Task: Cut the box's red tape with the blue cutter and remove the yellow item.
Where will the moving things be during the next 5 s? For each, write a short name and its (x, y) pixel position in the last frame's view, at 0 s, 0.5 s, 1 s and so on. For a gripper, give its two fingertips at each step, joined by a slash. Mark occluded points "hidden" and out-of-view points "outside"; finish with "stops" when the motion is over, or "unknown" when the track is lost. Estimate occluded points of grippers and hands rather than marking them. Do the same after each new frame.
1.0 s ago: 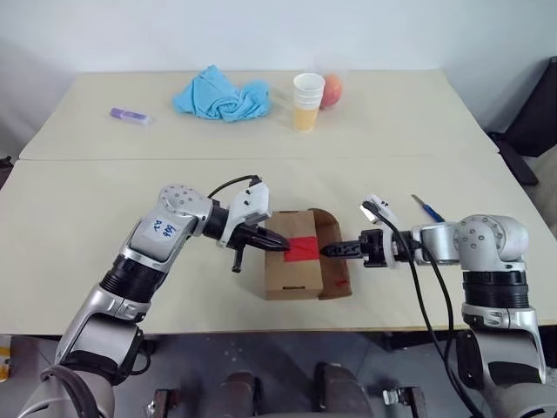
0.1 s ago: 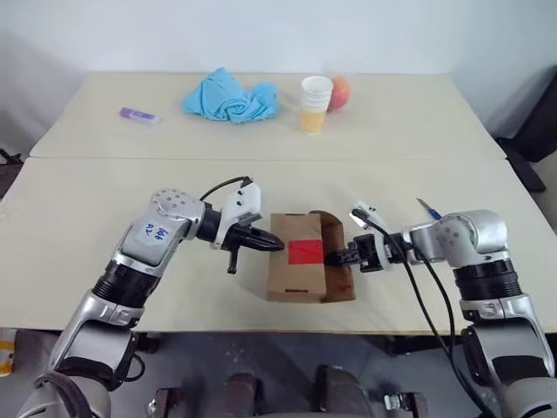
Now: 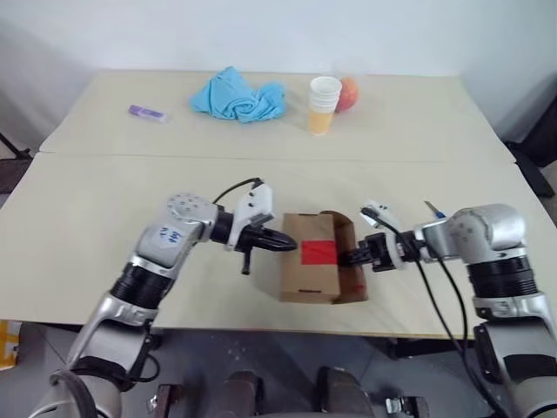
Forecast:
cardboard box with red tape: (322, 258) (388, 253) (423, 236) (426, 238) (423, 238) (420, 237) (446, 234) (412, 242) (410, 240) (409, 241) (404, 242)
left gripper: (298, 246)/(296, 243) (361, 255)/(359, 251) (385, 249)/(382, 245) (382, 251)/(380, 247) (404, 245)/(402, 241) (412, 248)/(409, 244) (393, 248)/(391, 244) (339, 243)/(337, 239) (371, 245)/(369, 241) (383, 253)/(380, 248) (361, 251)/(358, 246)
right gripper: (337, 261)/(338, 258) (398, 245)/(399, 241) (434, 226)/(435, 223) (428, 227)/(429, 224) (419, 225)/(420, 222) (418, 222)/(419, 219) (461, 223)/(462, 219) (433, 233)/(434, 229) (429, 230)/(430, 227) (424, 229)/(426, 226) (421, 231)/(422, 228)

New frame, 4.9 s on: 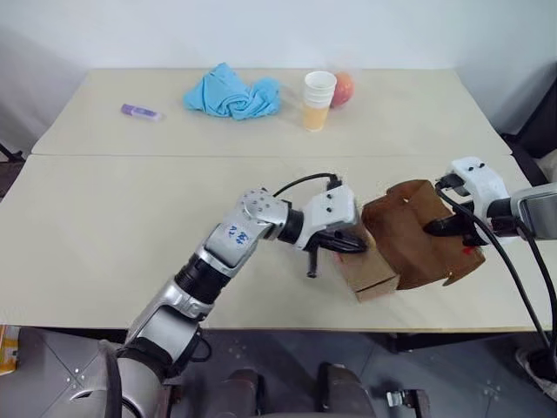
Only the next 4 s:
cardboard box with red tape: (406, 241) (392, 247) (384, 246) (388, 245) (393, 247) (389, 246) (390, 247) (389, 248) (385, 249)
yellow and white plush toy: hidden (346, 248) (340, 249) (341, 250) (346, 251) (343, 250) (343, 255) (352, 232) (332, 179)
left gripper: (367, 249)/(365, 245) (335, 257)/(332, 253) (276, 245)/(270, 231) (191, 259)/(181, 234) (231, 243)/(228, 211) (324, 246)/(329, 210) (347, 263)/(356, 235) (349, 232)/(351, 213) (324, 175)/(318, 169)
right gripper: (423, 230)/(424, 226) (414, 237)/(415, 234) (428, 219)/(444, 204) (463, 243)/(479, 198) (504, 280)/(525, 220) (497, 300)/(526, 243) (482, 315)/(510, 261) (469, 303)/(495, 252) (453, 271)/(479, 222)

